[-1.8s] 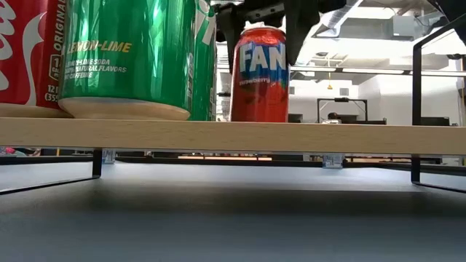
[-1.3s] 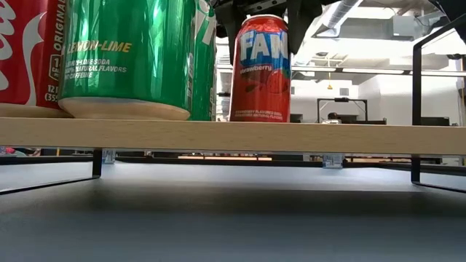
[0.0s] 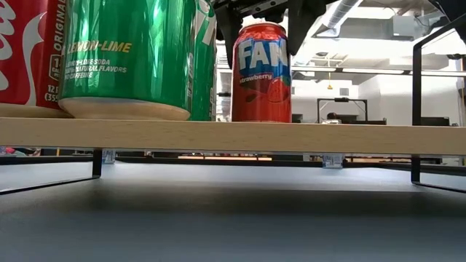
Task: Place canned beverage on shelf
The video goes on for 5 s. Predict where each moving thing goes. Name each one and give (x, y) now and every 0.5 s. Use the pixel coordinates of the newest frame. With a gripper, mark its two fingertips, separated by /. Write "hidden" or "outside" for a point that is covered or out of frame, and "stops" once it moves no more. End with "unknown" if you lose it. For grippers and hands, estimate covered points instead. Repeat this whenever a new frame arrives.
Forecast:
black robot gripper: (232, 68)/(293, 55) (228, 69)/(290, 57) (240, 65)/(297, 53) (262, 57)/(309, 45) (284, 49)/(322, 37) (357, 57)/(398, 22) (440, 56)/(455, 28) outside outside outside outside

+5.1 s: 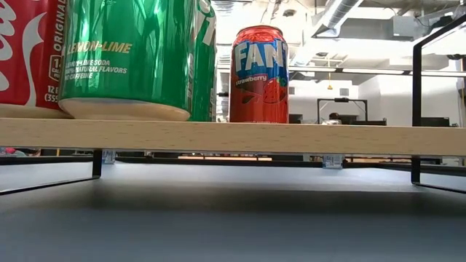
red strawberry Fanta can: hidden hidden hidden hidden hidden hidden (446, 49) (430, 67) (391, 72) (340, 45) (344, 16)
black robot gripper: outside outside outside outside outside outside (432, 29)/(465, 18) (417, 51)/(450, 45) (385, 58)/(403, 56) (349, 36)/(345, 39) outside

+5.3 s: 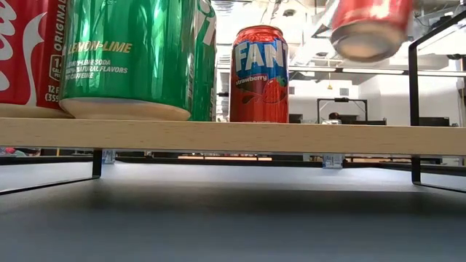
red strawberry Fanta can: (374, 6) (400, 29) (322, 39) (293, 44) (285, 45) (280, 46) (270, 50) (256, 52) stops
black robot gripper: outside (348, 13)/(447, 6) (277, 17)/(373, 8) (254, 23)/(346, 25) (247, 19)/(338, 26) (241, 16)/(330, 25) (229, 9)/(319, 20) (221, 10)/(309, 20) (228, 25)/(309, 34) (235, 41)/(309, 48) (239, 44)/(300, 52)

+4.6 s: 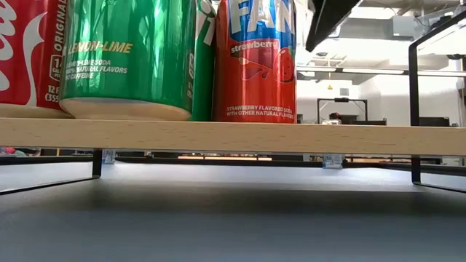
black robot gripper: (237, 44)/(309, 51) (239, 44)/(297, 52) (240, 40)/(291, 48) outside outside outside outside outside outside outside outside

